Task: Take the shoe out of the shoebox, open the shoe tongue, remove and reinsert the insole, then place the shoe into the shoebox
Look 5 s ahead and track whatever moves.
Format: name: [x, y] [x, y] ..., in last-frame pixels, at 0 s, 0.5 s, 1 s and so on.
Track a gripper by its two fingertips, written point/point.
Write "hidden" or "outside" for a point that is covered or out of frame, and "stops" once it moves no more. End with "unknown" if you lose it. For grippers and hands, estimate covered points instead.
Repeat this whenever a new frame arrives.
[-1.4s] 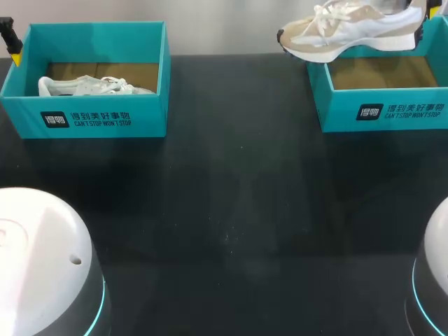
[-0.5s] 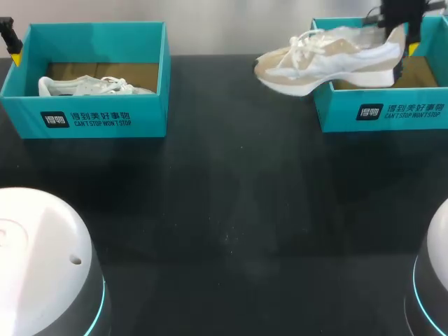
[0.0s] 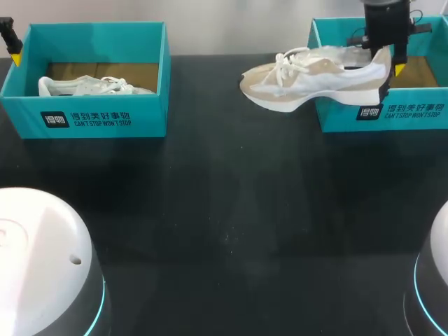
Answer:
white and beige sneaker: [316, 78] [300, 102] [283, 126] [257, 155] [218, 192] [219, 198] [220, 211] [223, 220] [224, 225] stops
robot's right gripper: [383, 80]/[391, 79] [367, 100]/[375, 98] [342, 138]/[350, 136] [338, 143]/[346, 141] [290, 185]/[297, 184] [289, 191]/[296, 190] [285, 213]/[292, 212] [289, 221]/[296, 221] [289, 226]/[296, 225] [283, 226]/[297, 225] [264, 212]/[303, 208]

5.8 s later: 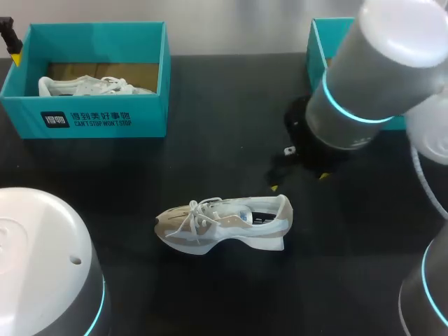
robot's right gripper: [273, 190]/[312, 180] [307, 189]/[341, 175] [328, 194]/[350, 178] [357, 198]/[361, 174] [358, 215]/[363, 185] [363, 224]/[363, 191] [362, 230]/[361, 197] [348, 235]/[348, 202] [326, 240]/[327, 207] [313, 243]/[314, 211] [290, 243]/[294, 211]

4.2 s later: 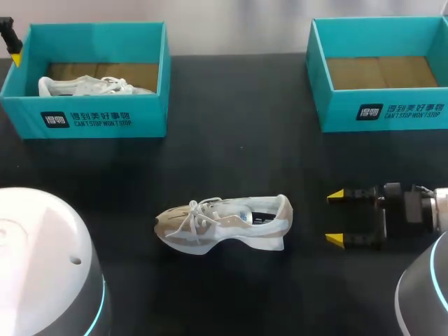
robot's right gripper: [325, 240]/[327, 207] [300, 241]/[302, 209] [286, 244]/[289, 213] [278, 244]/[282, 212] [271, 243]/[274, 212] [265, 245]/[266, 214] [261, 245]/[262, 213] [261, 243]/[262, 215] [267, 241]/[266, 213] stops

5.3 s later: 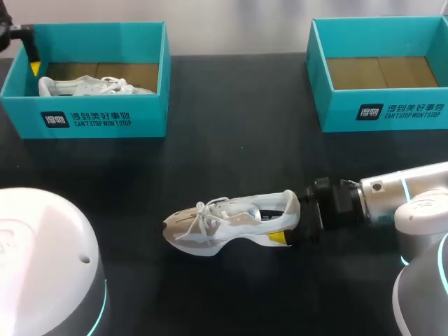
robot's left gripper: [33, 77]/outside [43, 84]/[4, 104] [49, 86]/[25, 113] [61, 101]/[59, 134] [53, 106]/[72, 138] [76, 134]/[111, 155] [111, 166]/[155, 169] [117, 168]/[161, 162] [148, 184]/[191, 183] [181, 194]/[223, 194] [189, 198]/[232, 198]

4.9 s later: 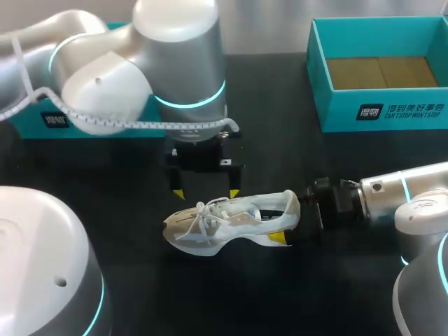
robot's left gripper: [185, 198]/[228, 198] [205, 203]/[247, 203] [215, 200]/[256, 200] [221, 206]/[260, 208] [226, 216]/[262, 221] [217, 216]/[251, 226] [214, 217]/[248, 228] [209, 218]/[241, 227] [206, 216]/[240, 223] [209, 213]/[234, 217] [199, 213]/[232, 216]

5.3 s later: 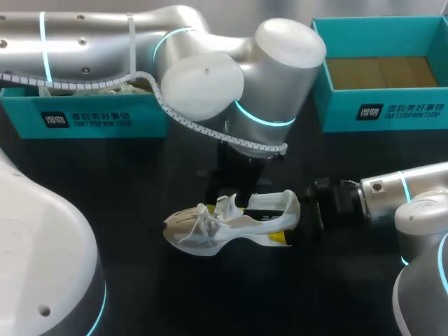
robot's left gripper: [211, 214]/[230, 216] [220, 211]/[222, 211] [200, 213]/[202, 213] [178, 217]/[180, 216] [170, 234]/[171, 233] [158, 238]/[178, 229] [163, 218]/[186, 209] [177, 195]/[200, 192] [209, 182]/[210, 182] [219, 180]/[219, 180] [239, 180]/[240, 181]

